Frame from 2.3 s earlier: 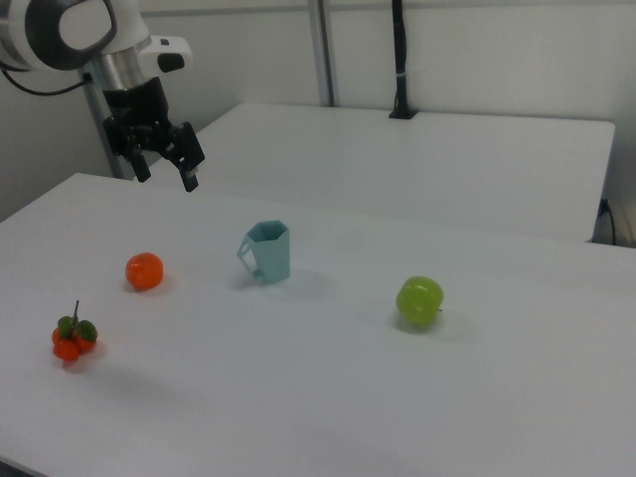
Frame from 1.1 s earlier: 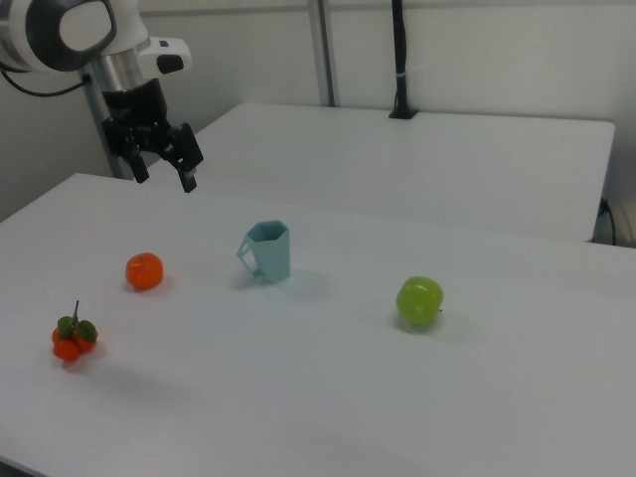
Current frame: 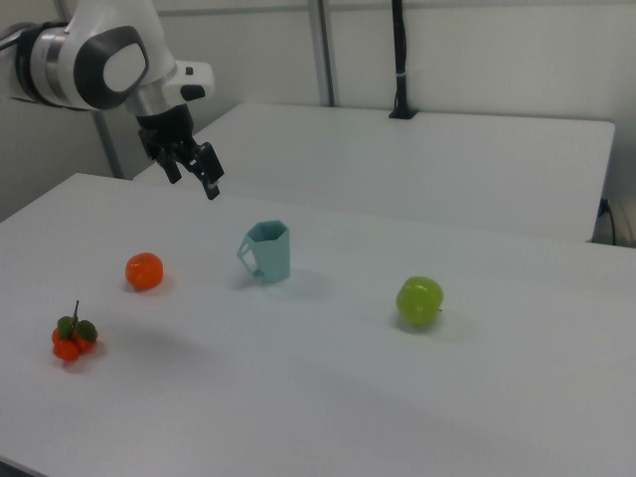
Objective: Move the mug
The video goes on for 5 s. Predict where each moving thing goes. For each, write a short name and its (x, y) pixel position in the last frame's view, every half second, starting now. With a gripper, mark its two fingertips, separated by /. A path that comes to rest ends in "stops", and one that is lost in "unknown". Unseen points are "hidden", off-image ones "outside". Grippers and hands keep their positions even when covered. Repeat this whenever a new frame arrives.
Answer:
light blue hexagonal mug: (266, 251) (266, 251) (266, 251) (266, 251) (266, 251) (266, 251) (266, 251) (268, 248) (269, 243) (258, 210) (238, 199)
gripper: (213, 196)/(179, 182) (228, 211)/(197, 195) (243, 232)/(217, 214) (253, 251)/(228, 234) (260, 267)/(237, 252) (258, 271)/(240, 260) (255, 273)/(244, 266) (255, 270)/(248, 266) (256, 265)/(249, 261) (250, 230)/(243, 227) (218, 204)/(210, 201)

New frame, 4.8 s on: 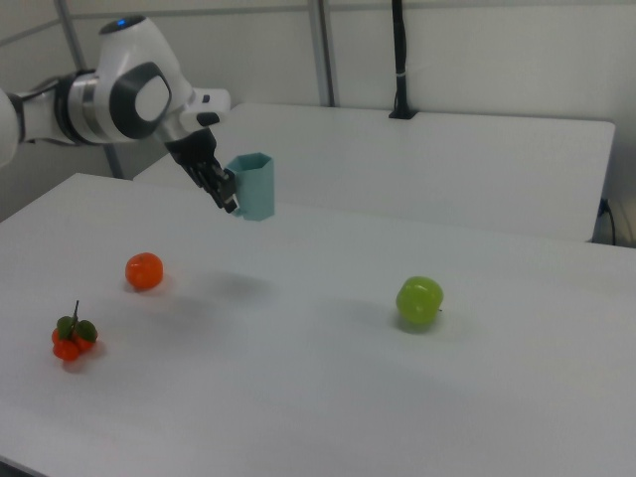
light blue hexagonal mug: (249, 187) (212, 227) (174, 268) (190, 297) (208, 325) (214, 335) (218, 340) stops
gripper: (230, 209)/(223, 205) (189, 218)/(179, 215) (154, 285)/(143, 282) (169, 340)/(158, 337) (197, 355)/(185, 353) (208, 368)/(196, 366) (209, 370)/(196, 368) (215, 376)/(188, 371) (219, 343)/(174, 332) (186, 233)/(142, 222) (138, 193)/(98, 179)

